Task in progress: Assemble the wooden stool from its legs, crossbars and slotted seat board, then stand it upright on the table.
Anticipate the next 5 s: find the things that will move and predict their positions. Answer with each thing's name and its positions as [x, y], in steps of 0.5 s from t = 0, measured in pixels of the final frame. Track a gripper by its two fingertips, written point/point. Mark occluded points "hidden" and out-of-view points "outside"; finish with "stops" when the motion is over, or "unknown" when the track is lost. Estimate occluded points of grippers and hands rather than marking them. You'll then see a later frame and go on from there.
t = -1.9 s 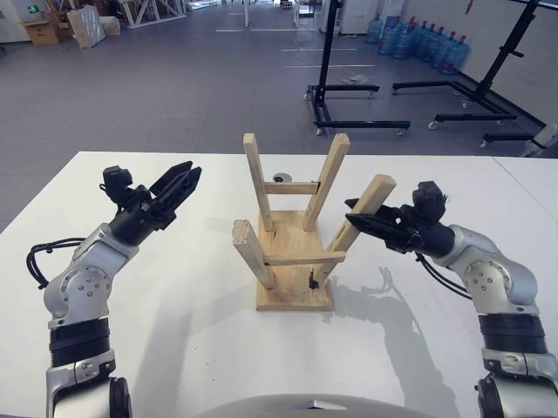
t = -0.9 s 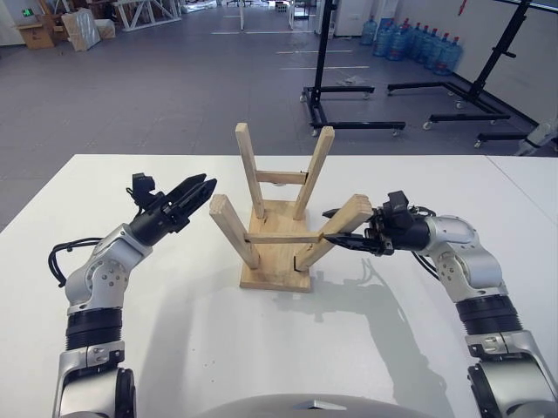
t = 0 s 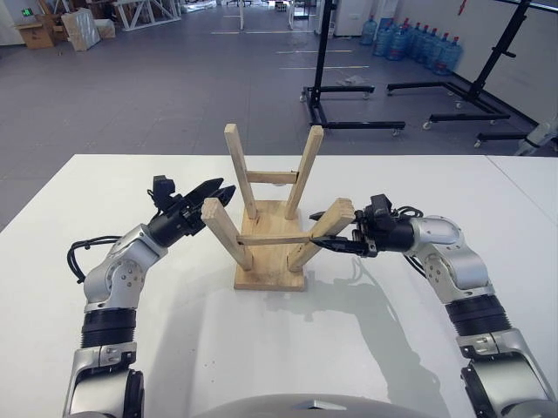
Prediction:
wooden stool: [273, 220] [273, 222] [277, 224] [286, 226] [302, 215] [301, 213] [296, 210] [299, 208] [301, 208] [300, 209] [299, 214]
wooden stool leg: [320, 235] [323, 236] [332, 233] [349, 224] [364, 201] [365, 201] [354, 203] [359, 202] [361, 199] [360, 201] [356, 213]
left gripper: [223, 179]/[235, 186] [207, 208]/[221, 221] [213, 236]/[228, 254] [253, 263]/[267, 285] [281, 256]/[295, 276] [279, 254]/[293, 275] [270, 246]/[286, 267] [262, 208]/[280, 235] [280, 192]/[298, 222] [283, 197]/[299, 231] [304, 189]/[320, 224]
right gripper: [309, 217]/[310, 239] [317, 245]/[317, 274] [337, 254]/[336, 287] [374, 233]/[372, 265] [367, 158]/[350, 195] [354, 150]/[336, 182] [374, 153]/[353, 181] [525, 67]/[468, 79] [442, 133]/[402, 145] [414, 140]/[382, 155] [398, 132]/[365, 148]

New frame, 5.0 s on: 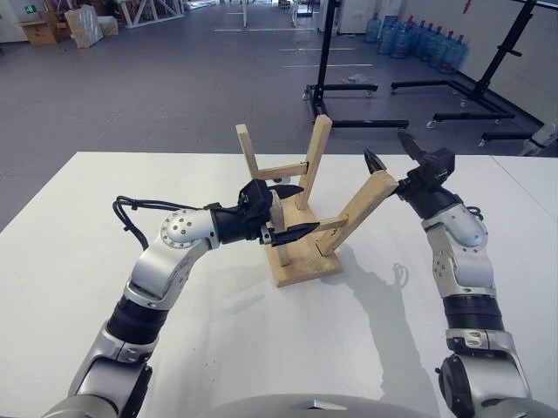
wooden stool: [299, 214] [296, 213] [294, 209] [293, 206] [293, 206] [287, 207] [273, 214] [268, 215] [263, 220] [259, 224] [259, 226]
wooden stool leg: [356, 213] [350, 214] [341, 215] [336, 215] [337, 215] [318, 221] [273, 239] [260, 239] [288, 233] [314, 230] [313, 237]
left gripper: [304, 189]/[320, 224] [299, 187]/[315, 221] [271, 149]/[290, 184] [262, 125]/[284, 154] [271, 122]/[294, 140] [256, 105]/[283, 123] [233, 73]/[265, 90] [222, 84]/[254, 104] [199, 119]/[226, 136] [172, 157]/[196, 171] [194, 229]/[212, 253]
right gripper: [398, 132]/[365, 148] [391, 145]/[357, 159] [417, 121]/[377, 136] [395, 116]/[359, 135] [370, 104]/[350, 122] [381, 110]/[368, 123] [295, 220]/[282, 245] [336, 223]/[323, 241] [321, 232]/[311, 253] [306, 242]/[299, 267] [307, 247]/[298, 277]

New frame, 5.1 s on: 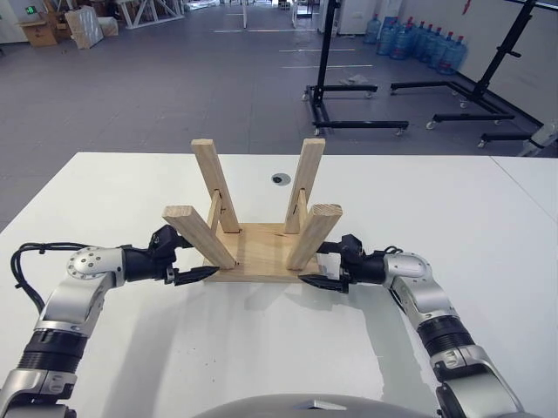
wooden stool: [260, 226] [262, 233] [269, 257] [283, 302] [280, 287] [282, 285] [282, 285] [284, 281] [289, 273] [291, 216] [292, 160]
wooden stool leg: [313, 237] [319, 233] [330, 239] [340, 258] [326, 242] [327, 239] [327, 239] [330, 236] [338, 227] [344, 183] [346, 140]
left gripper: [203, 243]/[220, 268] [211, 252]/[226, 271] [219, 271]/[233, 283] [223, 291]/[237, 295] [213, 261]/[223, 263] [198, 273]/[203, 301] [204, 312]/[212, 364] [218, 308]/[228, 351] [216, 310]/[222, 336] [208, 254]/[219, 266] [204, 195]/[220, 196]
right gripper: [307, 247]/[298, 277] [310, 249]/[300, 271] [321, 264]/[309, 279] [339, 290]/[328, 301] [337, 261]/[327, 265] [356, 272]/[351, 297] [356, 303]/[357, 351] [351, 297]/[350, 336] [362, 301]/[361, 326] [371, 245]/[369, 251] [378, 184]/[378, 172]

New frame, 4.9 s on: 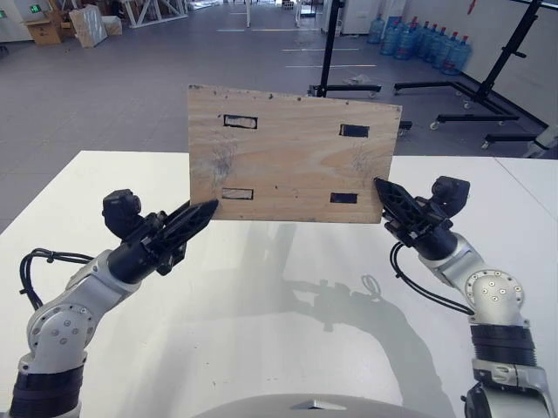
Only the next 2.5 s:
wooden stool: [292, 161] [294, 155] [296, 193] [294, 204] stops
wooden stool leg: [347, 142] [342, 134] [328, 185] [328, 193] [328, 193] [324, 189]
left gripper: [201, 197]/[218, 200] [215, 186]/[226, 178] [228, 197]/[237, 186] [226, 198]/[235, 186] [223, 237]/[232, 230] [226, 162]/[259, 183]
right gripper: [377, 189]/[376, 179] [382, 162]/[385, 145] [370, 184]/[371, 166] [374, 187]/[382, 161] [403, 198]/[379, 205] [324, 203]/[308, 226]

